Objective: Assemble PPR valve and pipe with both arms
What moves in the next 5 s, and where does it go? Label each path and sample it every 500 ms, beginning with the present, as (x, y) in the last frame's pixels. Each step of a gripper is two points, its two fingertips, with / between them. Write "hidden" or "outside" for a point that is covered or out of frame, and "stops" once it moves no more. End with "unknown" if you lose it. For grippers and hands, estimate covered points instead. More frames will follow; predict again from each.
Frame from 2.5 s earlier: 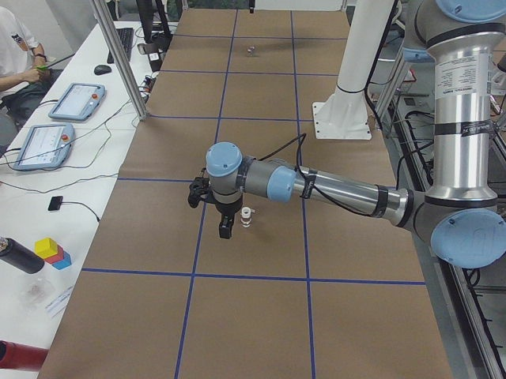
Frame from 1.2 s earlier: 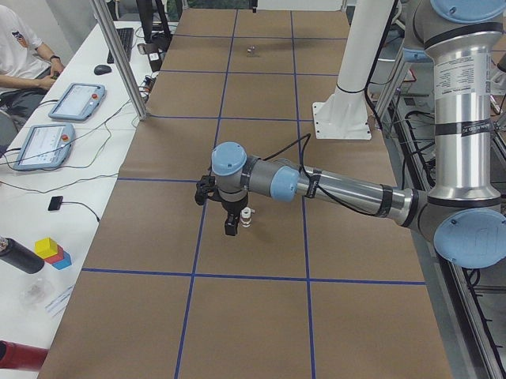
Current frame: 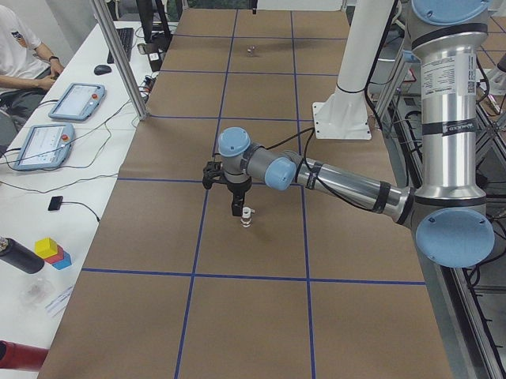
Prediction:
white PPR valve: (247, 216) (247, 216) (247, 216) (247, 216) (247, 216) (246, 214) (245, 202) (241, 165) (237, 129) (236, 116) (237, 113)
robot's left gripper: (243, 213)/(248, 192) (244, 216)/(248, 195) (243, 219)/(247, 199) (245, 221)/(249, 201) (246, 221)/(249, 203) (246, 219)/(249, 207) (247, 207)/(248, 199) (239, 165)/(239, 158) (241, 125)/(240, 119) (235, 109)/(234, 105) (237, 105)/(235, 100)

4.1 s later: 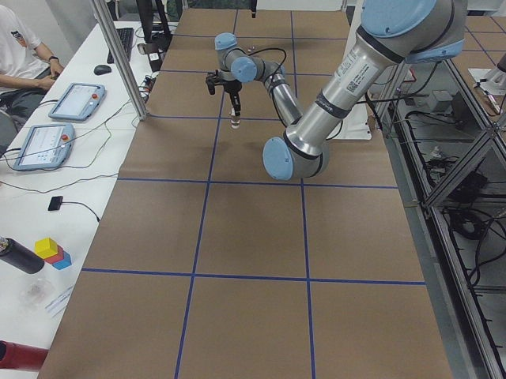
robot's left gripper: (239, 118)/(238, 113) (235, 107)/(234, 103) (238, 105)/(236, 101) (240, 106)/(238, 102) (241, 107)/(239, 103) (241, 108)/(239, 104) (242, 108)/(238, 102) (241, 101)/(237, 91) (244, 111)/(243, 100) (238, 137)/(240, 126) (236, 142)/(238, 130)
robot's right gripper: (254, 18)/(255, 13) (254, 19)/(255, 13) (254, 19)/(255, 13) (254, 19)/(255, 14) (254, 19)/(255, 14) (254, 19)/(255, 14) (254, 19)/(255, 14) (253, 20)/(254, 14) (252, 31)/(253, 25) (254, 45)/(255, 38) (253, 51)/(255, 45)

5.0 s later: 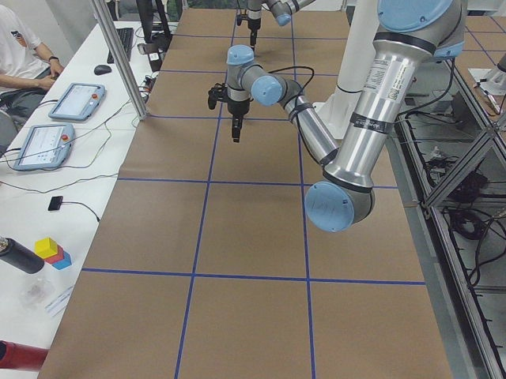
small metal pipe fitting: (251, 51) (251, 51) (250, 51) (240, 58) (231, 66) (228, 81) (230, 92) (233, 94) (236, 95) stops
robot's left gripper: (236, 142)/(238, 130) (236, 142)/(238, 130) (236, 141)/(238, 130) (231, 151)/(234, 139) (223, 179)/(229, 163) (220, 188)/(228, 170) stops
robot's right gripper: (253, 51)/(255, 45) (252, 54)/(254, 48) (253, 52)/(253, 49) (239, 48)/(240, 46) (228, 63)/(230, 61) (229, 86)/(232, 84) (229, 95)/(232, 93) (232, 95)/(235, 93) (236, 98)/(239, 95) stops

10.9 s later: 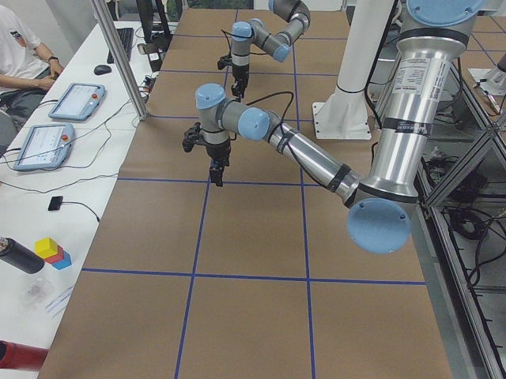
robot's left gripper: (220, 185)/(226, 167) (220, 185)/(226, 167) (220, 185)/(226, 167) (220, 185)/(226, 166) (220, 184)/(227, 165) (217, 194)/(226, 175) (219, 212)/(230, 191) (224, 223)/(234, 201) (225, 225)/(235, 203) (226, 232)/(235, 209) (223, 246)/(231, 220)
robot's right gripper: (238, 102)/(242, 99) (238, 103)/(243, 97) (238, 103)/(243, 97) (235, 98)/(240, 93) (233, 77)/(240, 72) (235, 53)/(240, 46) (239, 26)/(241, 18) (244, 17)/(244, 10) (245, 17)/(246, 10) (246, 17)/(246, 10) (249, 13)/(249, 7)

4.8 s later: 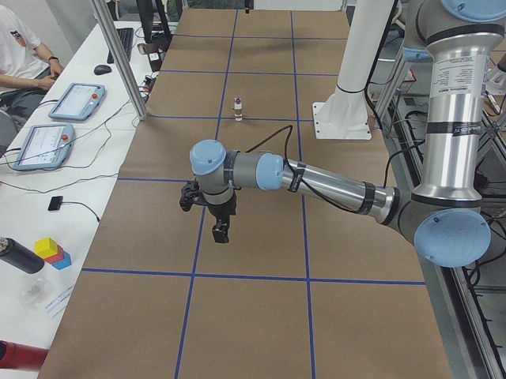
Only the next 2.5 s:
robot's left gripper: (225, 240)/(232, 216) (220, 254)/(228, 228) stops

